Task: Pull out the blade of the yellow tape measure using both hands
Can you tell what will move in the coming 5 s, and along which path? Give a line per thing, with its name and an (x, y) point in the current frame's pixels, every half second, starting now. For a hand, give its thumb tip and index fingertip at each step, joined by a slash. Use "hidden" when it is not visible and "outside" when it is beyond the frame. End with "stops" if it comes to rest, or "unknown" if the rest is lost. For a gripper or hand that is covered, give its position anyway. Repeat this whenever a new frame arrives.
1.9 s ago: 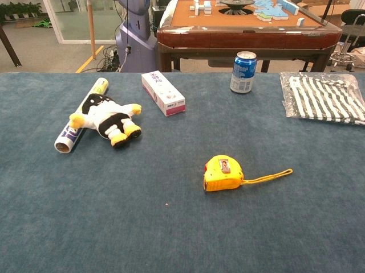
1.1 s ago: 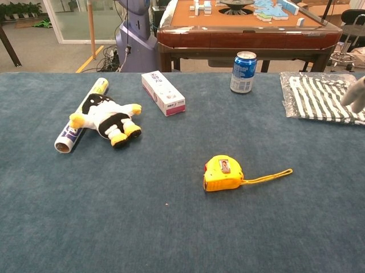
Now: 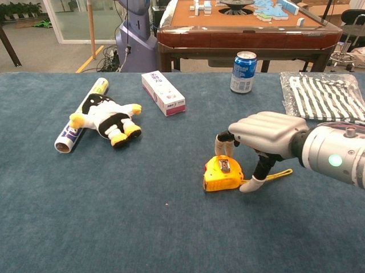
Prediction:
yellow tape measure: (224, 173) (224, 173) (223, 173) (219, 169) (193, 125) (157, 105) (135, 99) (122, 99) (115, 100) (107, 100) (103, 102)
right robot hand: (241, 189)/(218, 155) (238, 191)/(215, 155) (232, 190)/(211, 155) (225, 183)/(208, 154) (198, 140)/(187, 109) (161, 121)/(157, 88) (139, 116)/(139, 83) (125, 116)/(127, 83) (118, 117)/(121, 83) (111, 117)/(114, 83) (107, 119)/(111, 85)
left robot hand: outside outside outside outside outside (36, 106)/(44, 44) (53, 109)/(59, 47) (70, 108)/(74, 47) (80, 108)/(83, 48) (87, 108)/(89, 50) (90, 109)/(92, 52)

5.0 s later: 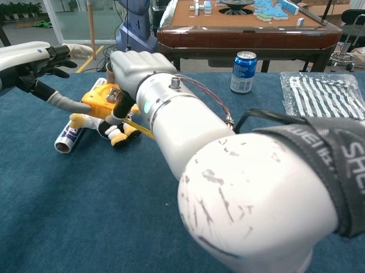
right robot hand: (107, 119)/(111, 85) (104, 121)/(108, 87) (108, 120)/(111, 87) (108, 118)/(112, 85) (109, 118)/(113, 85) (110, 117)/(114, 85) (112, 117)/(116, 84) (109, 114)/(113, 82) (109, 115)/(113, 83) (111, 113)/(114, 81) (112, 113)/(116, 81)
left robot hand: (90, 109)/(92, 52) (91, 110)/(92, 52) (86, 110)/(86, 53) (83, 110)/(83, 59) (80, 108)/(83, 78) (76, 103)/(75, 88) (68, 100)/(63, 91) (70, 102)/(66, 94) (65, 98)/(63, 92) (64, 97)/(62, 93) (63, 95)/(61, 92)

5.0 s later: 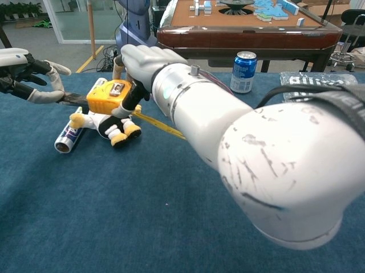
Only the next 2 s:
yellow tape measure: (109, 97) (110, 97) (116, 99) (132, 104) (160, 109)
right robot hand: (112, 113)/(116, 81) (114, 112)/(117, 80) (120, 114)/(122, 82) (136, 118)/(135, 87) (165, 123)/(160, 92)
left robot hand: (63, 95)/(61, 92) (63, 93)/(61, 90) (51, 90)/(50, 87) (23, 88)/(22, 85) outside

